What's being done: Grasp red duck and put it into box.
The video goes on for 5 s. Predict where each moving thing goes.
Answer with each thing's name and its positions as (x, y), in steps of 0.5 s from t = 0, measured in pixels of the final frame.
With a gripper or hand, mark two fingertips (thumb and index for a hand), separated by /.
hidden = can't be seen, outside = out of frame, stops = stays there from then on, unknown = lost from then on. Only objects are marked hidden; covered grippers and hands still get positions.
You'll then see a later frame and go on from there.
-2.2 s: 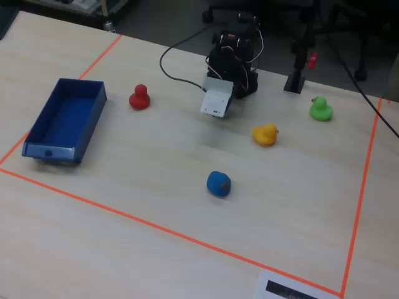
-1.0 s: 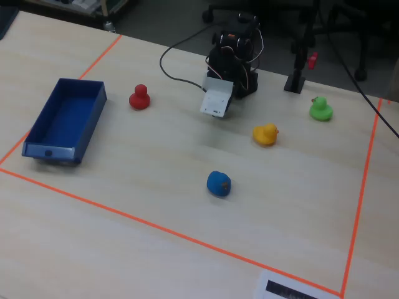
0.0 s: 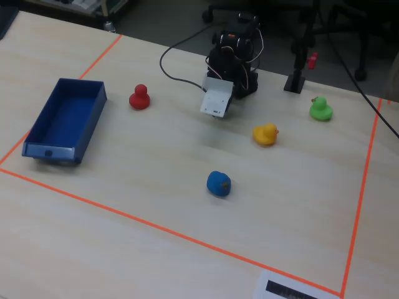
gripper: (216, 118)/(216, 118) (216, 118)/(216, 118) (216, 118)/(216, 118) (205, 113)/(205, 113) (143, 92)/(147, 95) (98, 77)/(98, 85) (119, 83)/(120, 94) (136, 87)/(138, 98) (138, 87)/(140, 98) (138, 89)/(140, 99) (138, 89)/(138, 93)

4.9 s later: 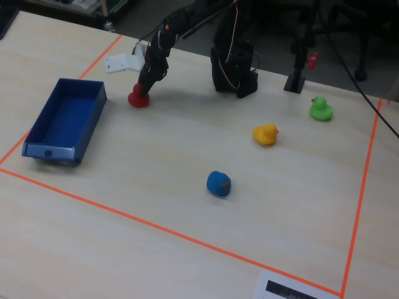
red rubber duck: (138, 96) (135, 92) (111, 99) (87, 105) (64, 112) (67, 119) stops
human hand: outside outside outside outside (398, 141)/(395, 154) (398, 134)/(398, 145) outside outside outside outside outside
gripper: (138, 90)/(139, 95) (136, 88)/(136, 90) (109, 75)/(108, 76) (71, 88)/(70, 90) (65, 107)/(64, 110) (69, 108)/(66, 116) (66, 91)/(60, 97) (157, 97)/(157, 97) (216, 109)/(216, 109) (216, 118)/(216, 118) (216, 118)/(216, 118)

